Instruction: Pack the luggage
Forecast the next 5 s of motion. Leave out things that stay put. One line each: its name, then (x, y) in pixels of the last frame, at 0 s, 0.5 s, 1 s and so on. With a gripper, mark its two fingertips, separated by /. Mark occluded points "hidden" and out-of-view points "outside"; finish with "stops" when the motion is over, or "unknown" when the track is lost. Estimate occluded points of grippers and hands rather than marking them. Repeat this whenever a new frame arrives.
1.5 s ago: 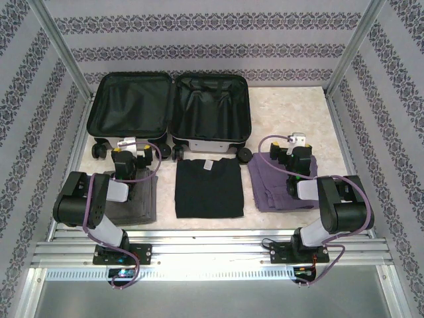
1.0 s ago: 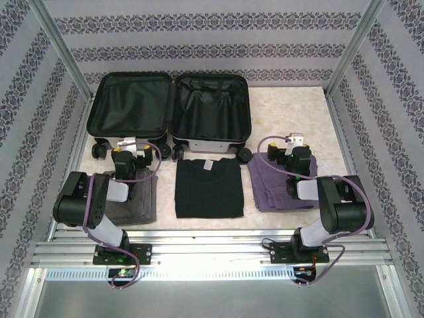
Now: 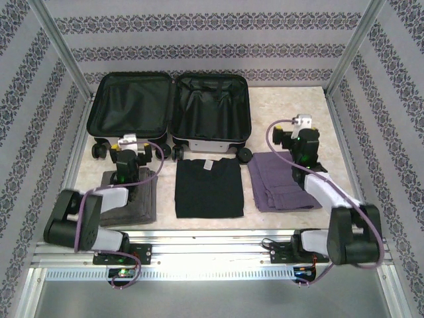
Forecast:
black folded T-shirt: (209, 189) (209, 189) (209, 189) (209, 189) (209, 189) (208, 189) (208, 187) (208, 176) (208, 145) (209, 132) (210, 120)
robot's left gripper: (119, 145)/(143, 143) (113, 124)/(137, 114) (158, 179)/(180, 174) (174, 185)/(191, 181) (175, 189)/(189, 186) (177, 188)/(185, 186) (185, 186)/(185, 186) (185, 172)/(185, 172) (191, 133)/(191, 133) (191, 94)/(191, 94) (180, 99)/(193, 93)
robot's right gripper: (280, 127)/(304, 129) (260, 125)/(282, 127) (235, 170)/(251, 172) (229, 183)/(244, 184) (228, 184)/(242, 185) (225, 186)/(234, 187) (227, 185)/(227, 185) (224, 172)/(224, 172) (222, 136)/(222, 136) (224, 98)/(224, 98) (223, 96)/(234, 99)

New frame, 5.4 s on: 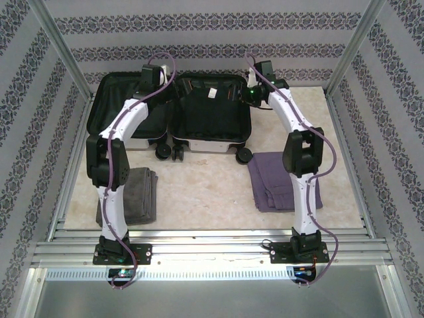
robot's left gripper: (172, 94)/(187, 88) (181, 132)/(199, 126) (224, 163)/(243, 161) (250, 176)/(269, 176) (255, 179)/(273, 178) (260, 169)/(276, 169) (256, 169)/(273, 169) (256, 169)/(272, 168) (257, 169)/(272, 169) (260, 172)/(274, 172) (267, 173)/(270, 173)
robot's right gripper: (232, 97)/(243, 101) (262, 121)/(274, 127) (277, 144)/(287, 152) (281, 153)/(290, 163) (278, 168)/(286, 180) (283, 163)/(289, 176) (293, 152)/(299, 165) (295, 156)/(302, 169) (294, 158)/(301, 171) (290, 169)/(297, 183) (286, 168)/(292, 181)

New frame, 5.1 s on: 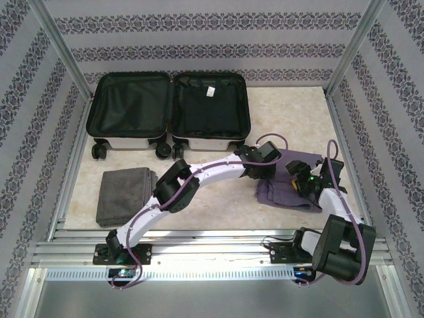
purple folded garment: (290, 180) (286, 180) (278, 177) (278, 176) (278, 176) (278, 174) (278, 172) (272, 152) (249, 123) (236, 117) (223, 110)
robot's left gripper: (268, 173)/(269, 173) (266, 166)/(268, 166) (260, 160)/(261, 160) (261, 157)/(263, 158) (263, 157)/(264, 158) (266, 156)/(267, 157) (268, 153)/(269, 154) (257, 138)/(259, 139) (235, 112)/(237, 112) (206, 95)/(207, 95) (196, 92)/(198, 92)
robot's right gripper: (286, 167)/(292, 180) (293, 159)/(300, 171) (301, 166)/(311, 180) (298, 175)/(309, 188) (295, 179)/(306, 192) (295, 179)/(300, 185) (297, 178)/(297, 178) (289, 154)/(289, 154) (267, 124)/(267, 124) (243, 103)/(243, 103) (232, 95)/(232, 95)

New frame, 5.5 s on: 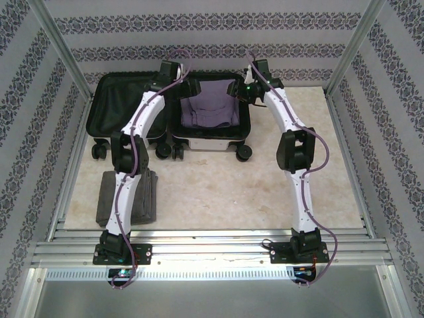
gray folded towel: (127, 196) (127, 196) (127, 196) (127, 196) (127, 196) (134, 195) (174, 185) (209, 178) stops
robot's left gripper: (182, 92)/(197, 89) (165, 87)/(182, 84) (139, 135)/(159, 130) (137, 181)/(156, 176) (139, 203)/(158, 200) (151, 204)/(159, 203) (190, 193)/(197, 194) (225, 181)/(238, 179) (221, 172)/(236, 170) (193, 172)/(208, 170) (181, 175)/(197, 172)
robot's right gripper: (230, 92)/(238, 96) (230, 90)/(238, 94) (230, 109)/(238, 112) (231, 128)/(239, 132) (227, 140)/(237, 144) (228, 140)/(239, 144) (232, 132)/(243, 136) (245, 132)/(256, 136) (244, 155)/(255, 158) (230, 165)/(242, 167) (221, 167)/(236, 167)

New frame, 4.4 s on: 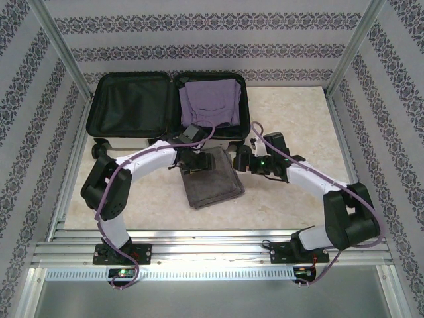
gray folded towel: (210, 178) (210, 178) (210, 178) (210, 177) (211, 172) (207, 155) (202, 120) (202, 95) (206, 95) (209, 99) (209, 99)
robot's left gripper: (197, 170)/(212, 168) (183, 173)/(199, 170) (178, 181)/(194, 178) (182, 183)/(197, 179) (182, 180)/(198, 176) (165, 162)/(182, 155) (150, 156)/(168, 149) (140, 151)/(161, 143) (133, 152)/(155, 142) (135, 152)/(157, 142) (132, 141)/(154, 131)
robot's right gripper: (233, 164)/(245, 166) (221, 166)/(235, 165) (220, 170)/(234, 169) (221, 171)/(226, 170) (219, 167)/(220, 167) (213, 150)/(213, 150) (211, 109)/(211, 109) (209, 81)/(209, 81) (219, 88)/(219, 88) (222, 89)/(225, 92) (227, 85)/(234, 89)

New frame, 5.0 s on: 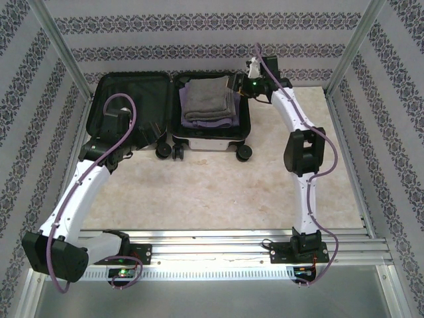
robot's left gripper: (132, 141)/(154, 131) (115, 126)/(136, 115) (88, 116)/(106, 107) (84, 110)/(101, 104) (82, 113)/(98, 108) (85, 124)/(99, 120) (89, 122)/(94, 121) (89, 118)/(92, 117) (86, 108)/(87, 108) (85, 105)/(87, 104) (84, 102)/(85, 101)
robot's right gripper: (227, 85)/(235, 89) (236, 94)/(244, 98) (240, 118)/(248, 121) (242, 127)/(250, 131) (246, 131)/(254, 134) (247, 131)/(255, 134) (248, 131)/(255, 135) (248, 132)/(255, 135) (249, 135)/(256, 139) (247, 127)/(253, 130) (249, 128)/(249, 128)

